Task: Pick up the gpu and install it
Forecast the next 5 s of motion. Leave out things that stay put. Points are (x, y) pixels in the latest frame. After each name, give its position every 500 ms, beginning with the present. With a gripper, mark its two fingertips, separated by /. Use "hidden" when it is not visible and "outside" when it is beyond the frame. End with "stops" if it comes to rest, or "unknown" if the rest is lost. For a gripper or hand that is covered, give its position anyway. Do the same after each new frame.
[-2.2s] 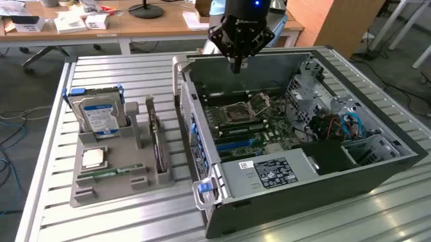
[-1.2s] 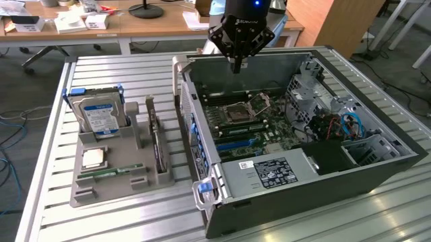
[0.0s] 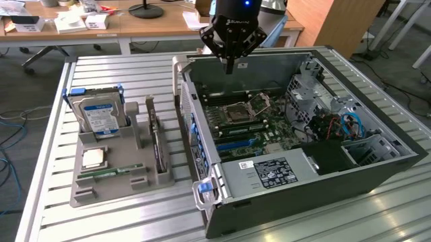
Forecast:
gripper: (228, 72)/(228, 72) (221, 72)/(221, 72) (212, 73)/(212, 73) (205, 74)/(204, 74) (197, 75)/(197, 75) (190, 76)/(189, 76) (183, 77)/(183, 77) (176, 78)/(176, 78) (168, 79)/(168, 79) (160, 80)/(160, 80) (153, 81)/(152, 81)

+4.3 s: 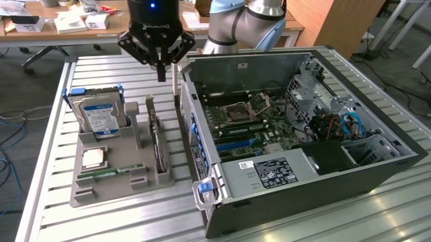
gripper: (163, 80)/(163, 80) (155, 81)/(155, 81) (151, 81)/(150, 81) (149, 82)/(148, 82) (148, 82)/(148, 82) (147, 83)/(147, 83) (146, 84)/(146, 84) (145, 85)/(145, 85) (144, 86)/(144, 86) stops

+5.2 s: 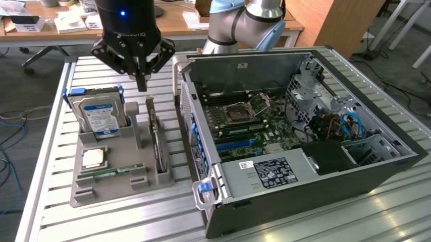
gripper: (144, 89)/(144, 89) (144, 91)/(144, 91) (144, 91)/(144, 91) (144, 91)/(144, 91) (144, 91)/(144, 91) (148, 91)/(140, 91) (152, 90)/(135, 91) stops

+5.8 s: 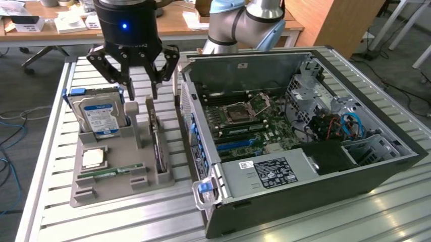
gripper: (155, 97)/(135, 98) (156, 100)/(135, 101) (156, 103)/(136, 104) (157, 106)/(137, 108) (157, 109)/(138, 111) (158, 111)/(138, 113) (158, 114)/(139, 115) (158, 116)/(139, 118) (159, 119)/(140, 120) stops

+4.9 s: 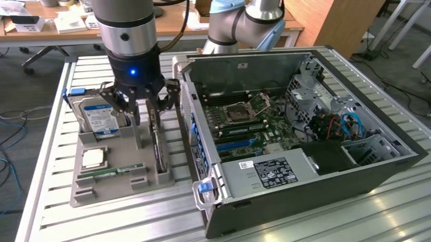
gripper: (159, 121)/(140, 122) (159, 124)/(141, 125) (159, 125)/(141, 127) (160, 126)/(141, 127) (161, 125)/(143, 127) (163, 125)/(144, 127) (163, 125)/(144, 127) (163, 128)/(145, 129) (163, 131)/(145, 132) (164, 133)/(146, 135) (164, 135)/(146, 137)

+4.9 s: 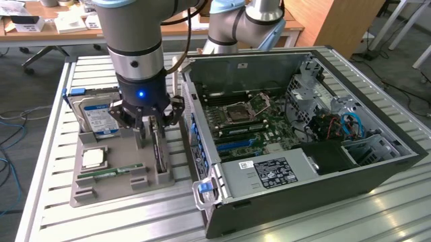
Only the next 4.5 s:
gripper: (164, 135)/(146, 136) (165, 135)/(147, 137) (166, 136)/(148, 138) (166, 139)/(149, 140) (167, 141)/(150, 142) (167, 142)/(150, 144) stops

